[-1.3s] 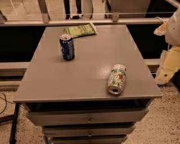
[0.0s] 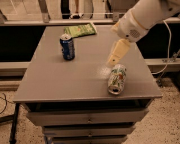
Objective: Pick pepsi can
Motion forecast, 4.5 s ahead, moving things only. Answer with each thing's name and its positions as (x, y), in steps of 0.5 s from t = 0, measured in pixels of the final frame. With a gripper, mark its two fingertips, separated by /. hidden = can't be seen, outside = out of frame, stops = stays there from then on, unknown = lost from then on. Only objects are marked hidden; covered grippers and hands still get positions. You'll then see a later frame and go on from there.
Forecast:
blue pepsi can: (67, 47) (67, 47) (67, 47) (67, 47) (67, 47) (67, 47) (67, 47) (67, 48) (67, 44) (67, 41)
robot gripper: (109, 66)/(111, 30) (88, 61)/(93, 29) (85, 60)/(91, 28) (72, 58)/(79, 28) (58, 55)/(66, 28) (58, 55)/(67, 31) (59, 58)/(67, 34) (60, 56)/(65, 41) (61, 50)/(64, 39) (62, 45)/(64, 35)

